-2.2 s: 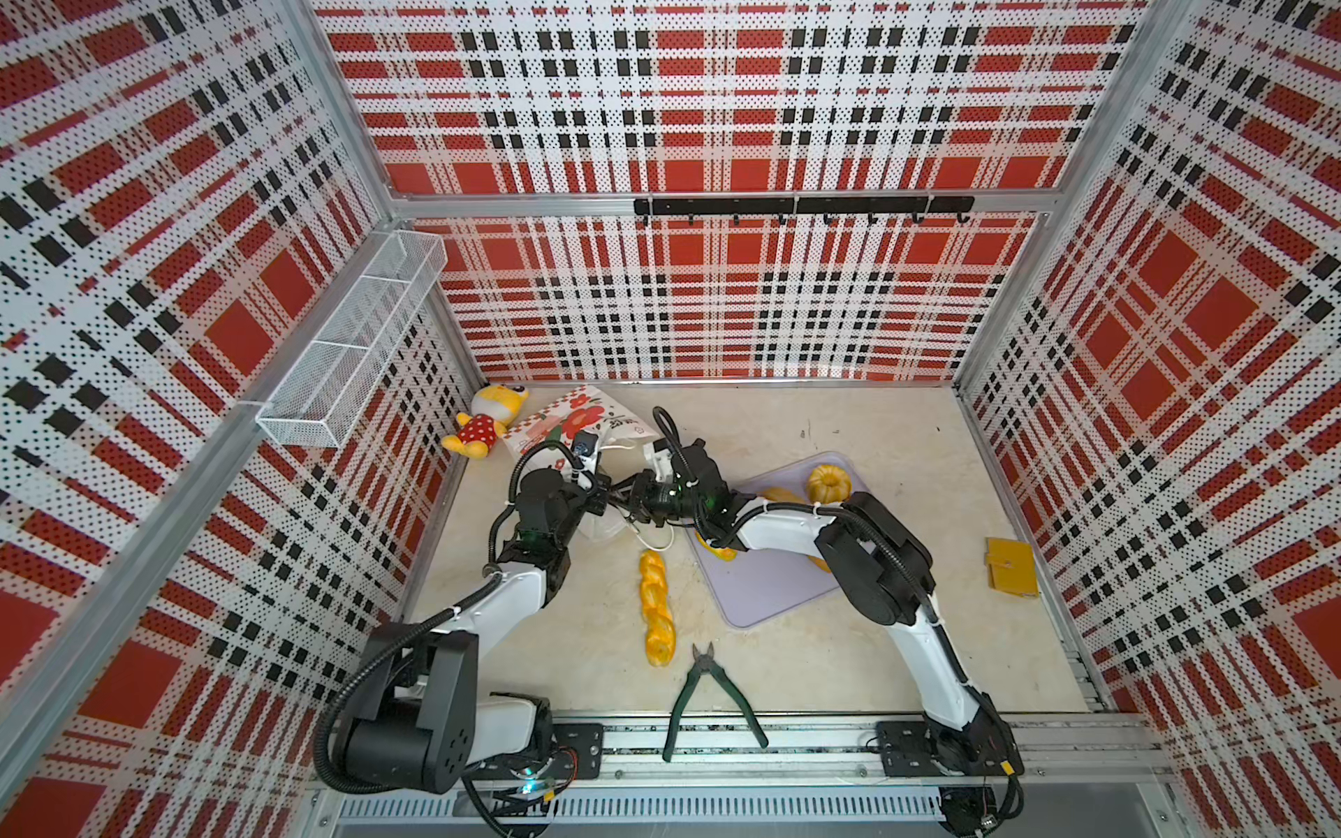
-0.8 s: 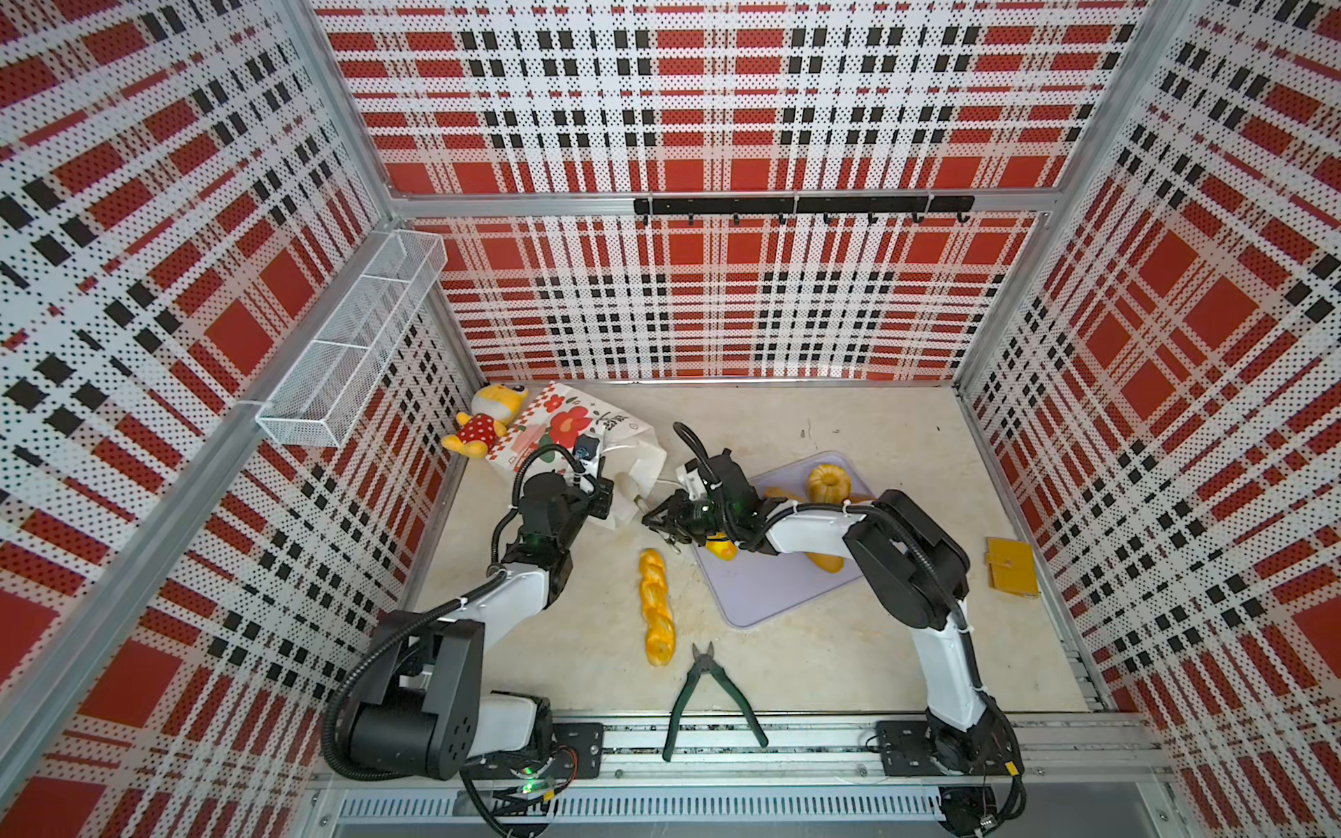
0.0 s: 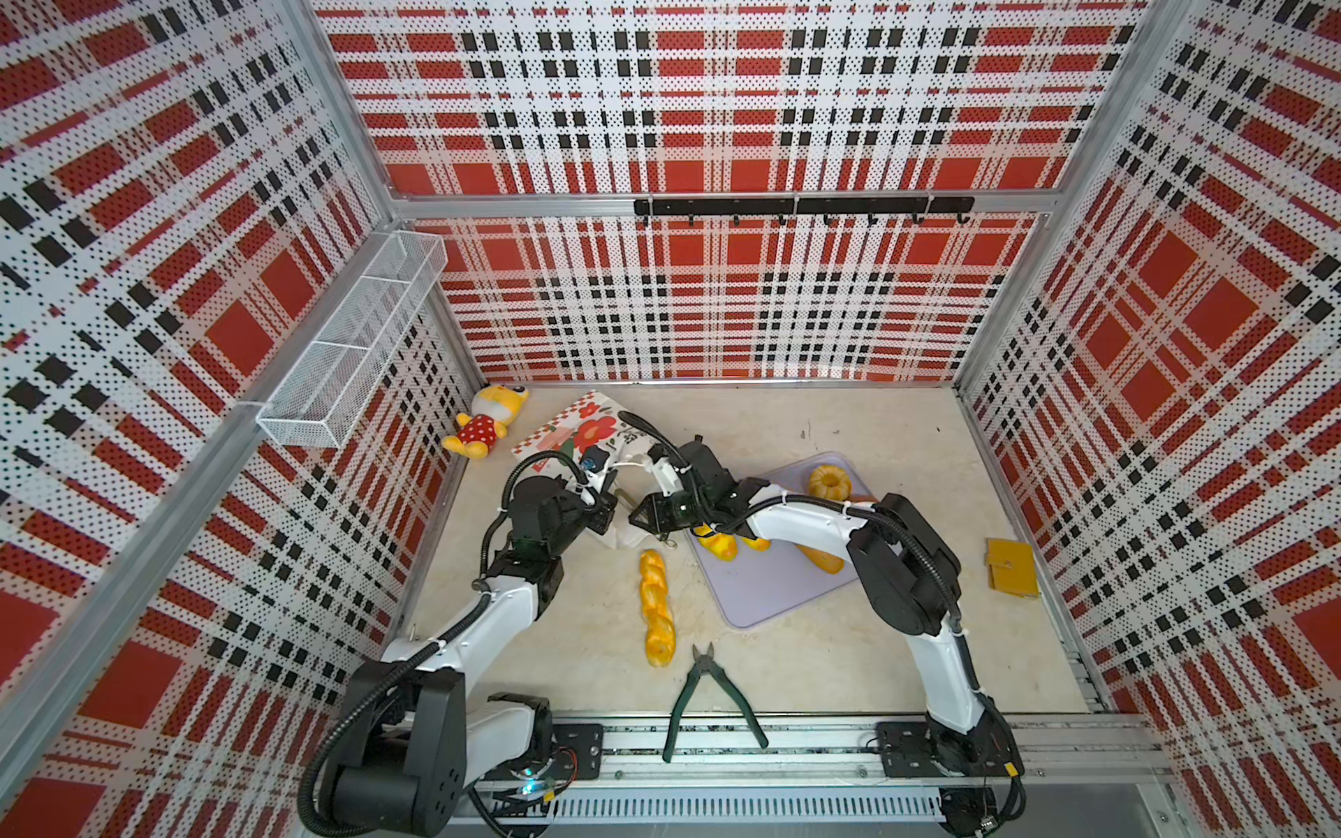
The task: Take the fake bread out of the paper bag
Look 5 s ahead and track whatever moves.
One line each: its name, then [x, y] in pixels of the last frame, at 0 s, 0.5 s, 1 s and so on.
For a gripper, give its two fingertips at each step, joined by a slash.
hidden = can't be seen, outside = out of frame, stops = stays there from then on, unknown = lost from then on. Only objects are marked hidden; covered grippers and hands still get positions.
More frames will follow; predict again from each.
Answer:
yellow ring-shaped bread: hidden hidden hidden [614, 482] hidden hidden hidden hidden hidden hidden [647, 494]
metal tongs with white tips: [627, 505] [627, 503] [637, 506] [652, 512] [651, 512] [640, 500] [637, 498] [640, 500] [645, 502] [650, 505] [693, 522]
robot's right gripper: [632, 520]/[639, 519] [630, 517]/[637, 516] [647, 524]/[654, 523] [662, 533]/[670, 532] [655, 534]/[666, 532] [641, 514]/[653, 516] [644, 512]/[658, 514] [644, 521]/[658, 524] [631, 515]/[639, 518] [656, 523]/[664, 525] [696, 549]/[706, 550]

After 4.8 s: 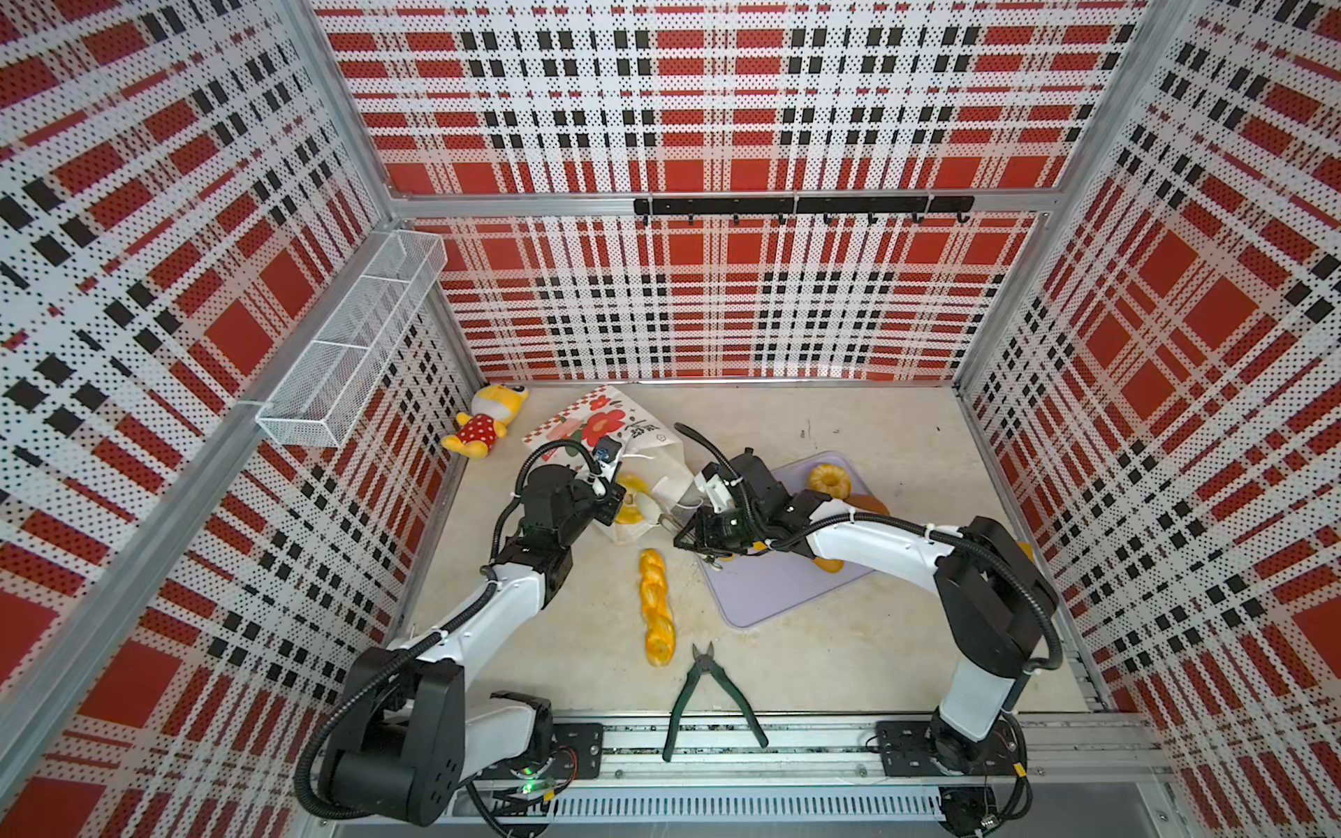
yellow ring-shaped bread: [631, 499] [670, 488] [744, 522] [749, 535] [754, 549] [756, 557] [762, 558] [759, 562] [729, 568] stops
metal tongs with white tips: [673, 522] [723, 524] [794, 561] [807, 572] [820, 582] [820, 583] [814, 582] [823, 601] [828, 616] [815, 579] [756, 558]
robot's right gripper: [674, 542]/[683, 543] [728, 546]/[738, 546] [797, 580]/[808, 580] [801, 598]/[813, 599] [812, 610]/[832, 611] [819, 592]/[829, 593] [812, 598]/[821, 597] [825, 631]/[834, 631] [824, 631]/[833, 632] [817, 597]/[826, 597] [759, 573]/[767, 572]

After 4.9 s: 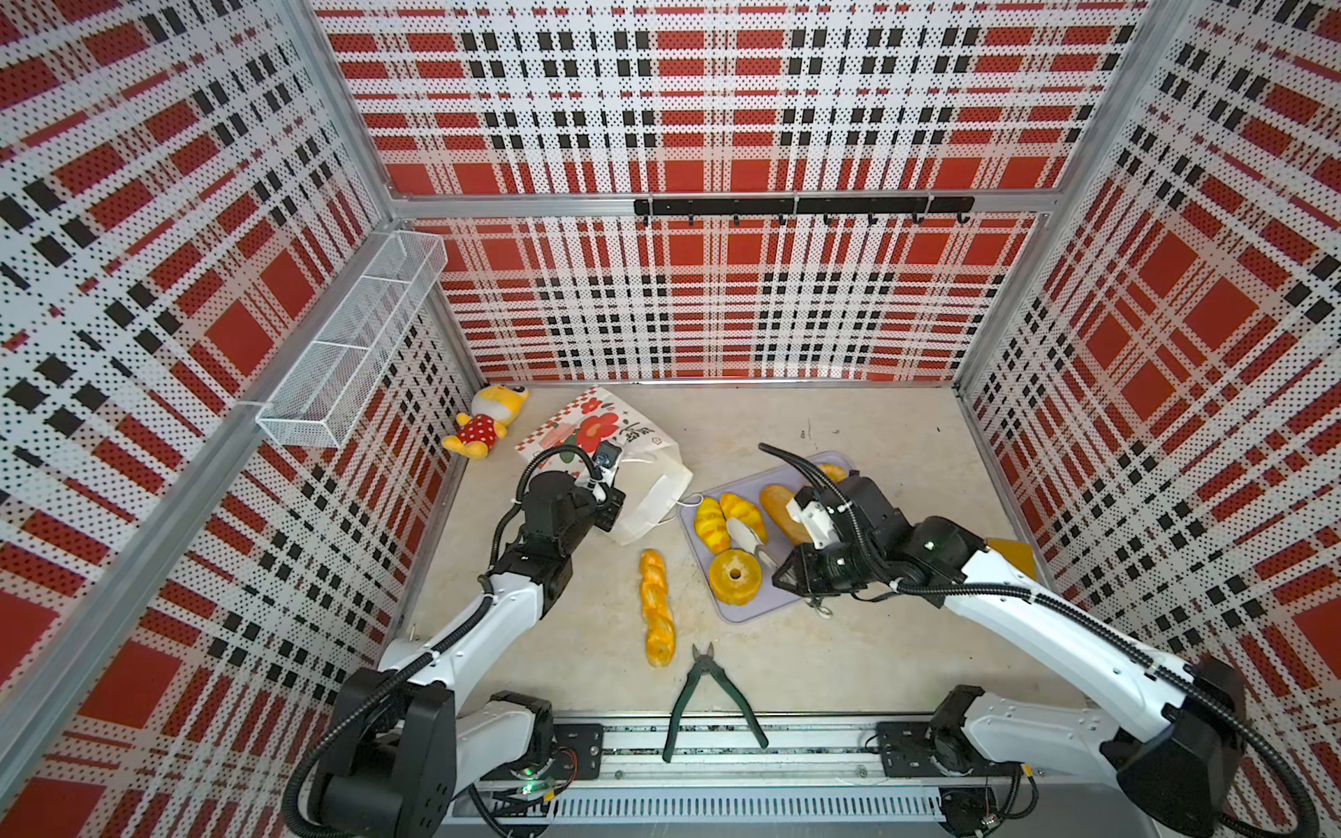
metal tongs with white tips: [775, 564] [681, 536] [639, 510] [631, 526] [628, 516] [628, 510] [630, 523] [632, 526] [629, 507] [625, 491] [629, 488]
robot's right gripper: [778, 584]/[786, 584] [686, 552]/[692, 554] [627, 518]/[631, 521] [640, 557]/[645, 559] [623, 513]/[629, 515] [618, 522]/[623, 524] [606, 519]/[612, 521] [641, 548]/[647, 547] [632, 520]/[638, 521] [627, 507]/[637, 511] [632, 493]/[640, 501]

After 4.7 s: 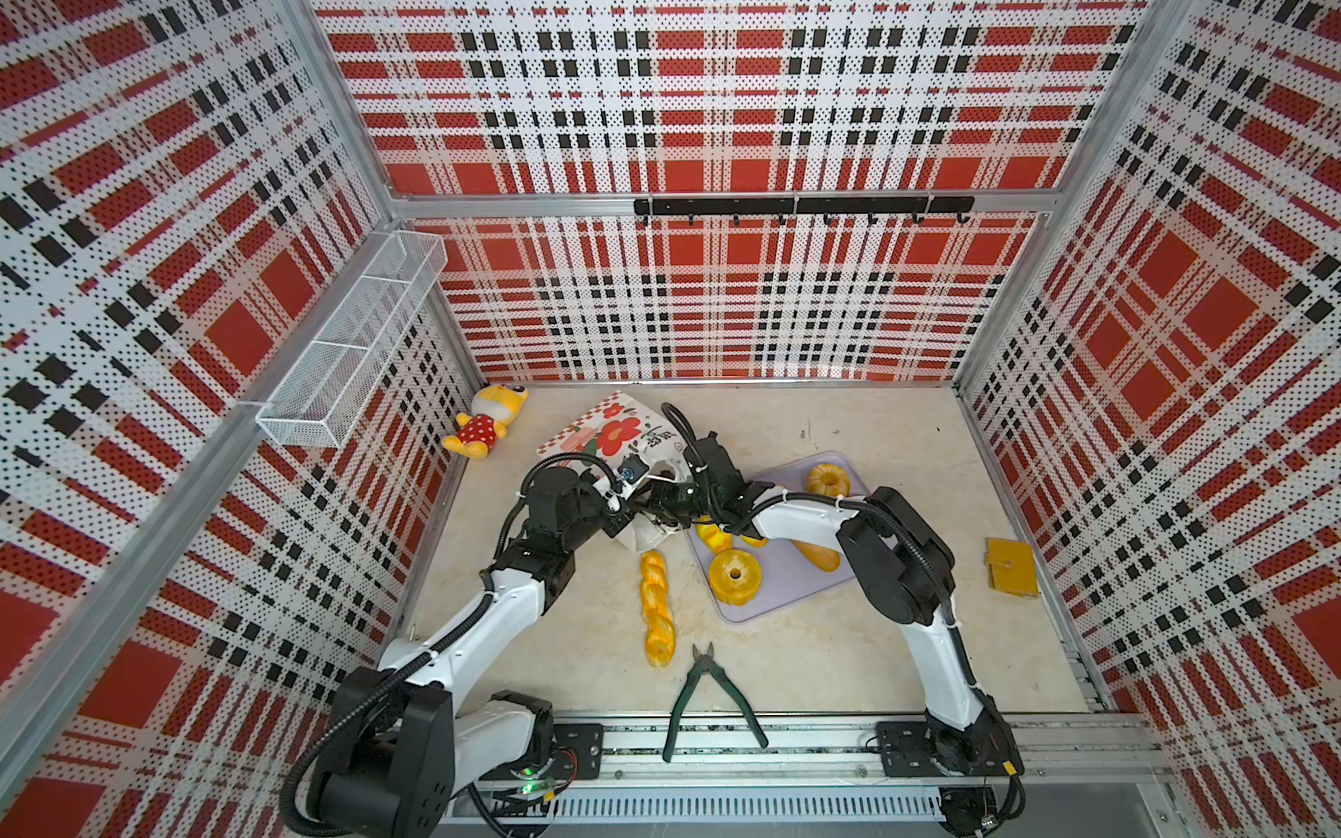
metal tongs with white tips: [624, 488] [633, 488] [641, 488] [650, 488] [639, 478] [627, 484] [645, 496] [658, 504] [646, 498] [635, 492] [622, 515]
robot's right gripper: [629, 499]/[637, 506] [635, 495]/[643, 504] [653, 511]/[661, 520] [650, 490]/[657, 501] [639, 478]/[648, 489] [625, 496]/[629, 500] [652, 511]/[657, 515] [662, 519]/[667, 523] [656, 528]/[662, 530] [634, 513]/[640, 515] [619, 529]/[625, 529]

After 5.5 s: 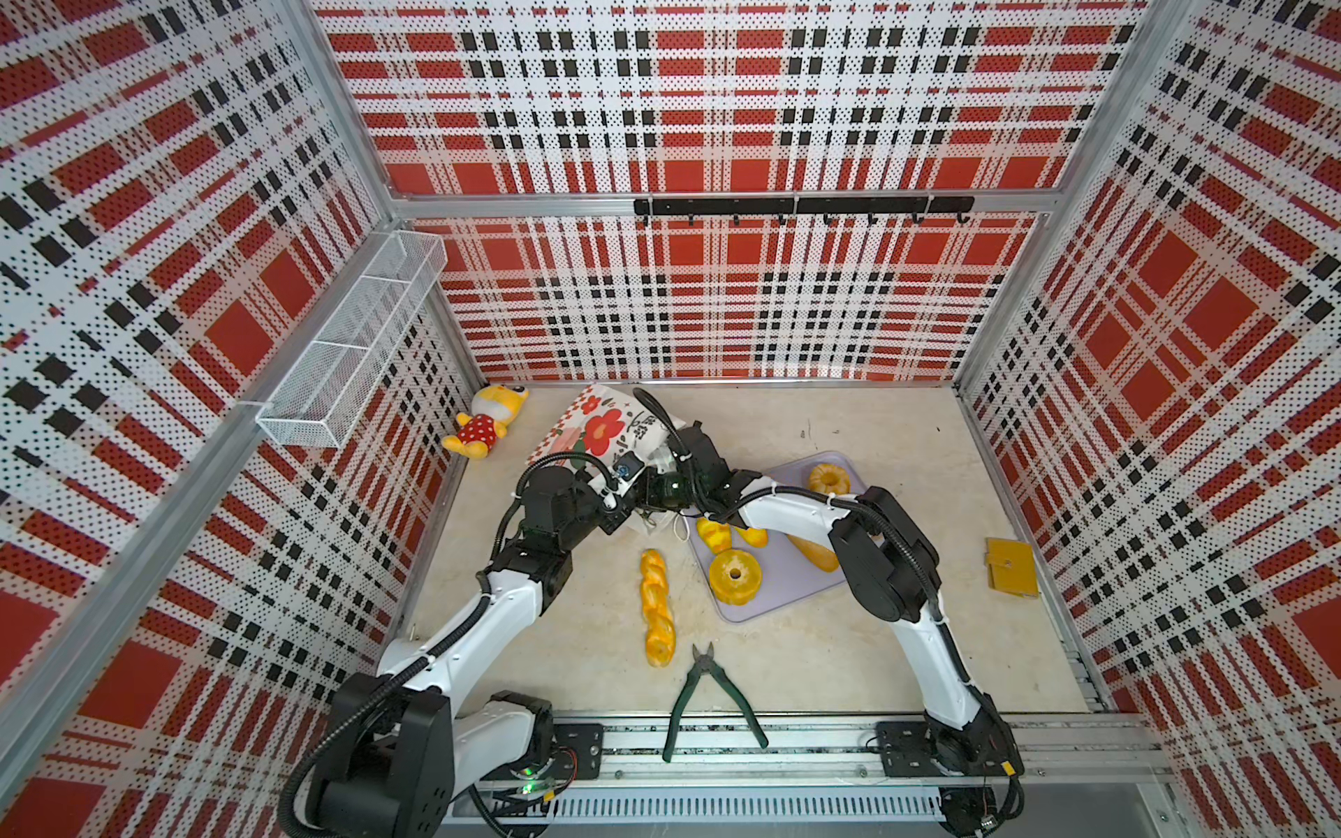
metal tongs with white tips: [622, 482] [616, 480] [630, 489] [644, 498] [658, 507] [687, 522] [679, 526] [671, 530] [662, 534] [651, 527] [639, 519]
robot's left gripper: [634, 471]/[634, 471] [635, 478]/[635, 478] [641, 484]/[641, 484] [641, 480]/[642, 480] [639, 485]/[639, 485] [630, 481]/[630, 481] [590, 439]/[590, 439] [618, 494]/[618, 495] stops
robot's right gripper: [616, 496]/[622, 497] [602, 492]/[615, 498] [601, 507]/[605, 509] [638, 507]/[643, 510] [662, 525]/[667, 528] [689, 539]/[695, 539] [717, 532]/[723, 531] [693, 580]/[699, 579] [660, 553]/[666, 555] [637, 534]/[646, 542] [627, 516]/[637, 527]

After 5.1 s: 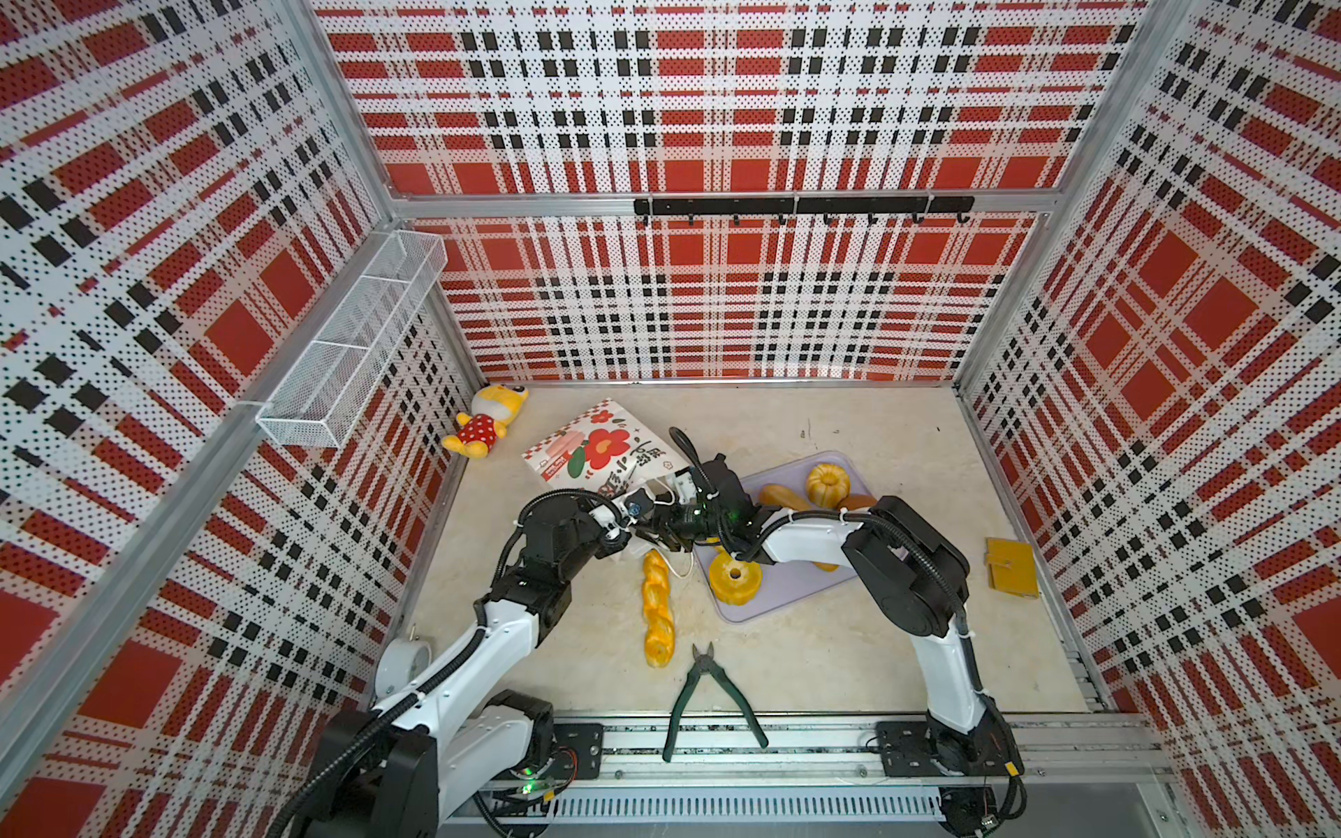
metal tongs with white tips: [637, 517] [642, 521] [647, 524] [652, 529] [659, 538] [672, 532] [708, 466] [734, 416] [726, 430] stops
robot's left gripper: [626, 493]/[626, 493] [631, 496]/[631, 496] [638, 501]/[638, 501] [638, 500]/[638, 500] [635, 498]/[635, 498] [630, 495]/[630, 495] [596, 468]/[597, 468] [595, 469]/[596, 469] [603, 479]/[603, 479] stops
robot's right gripper: [627, 519]/[637, 529] [619, 523]/[631, 535] [626, 532]/[630, 535] [657, 537]/[662, 540] [668, 548]/[672, 550] [677, 548]/[681, 550] [747, 517]/[751, 519] [741, 418]/[744, 421] [728, 412]/[742, 426] [737, 430]/[767, 430] [719, 445]/[748, 438]

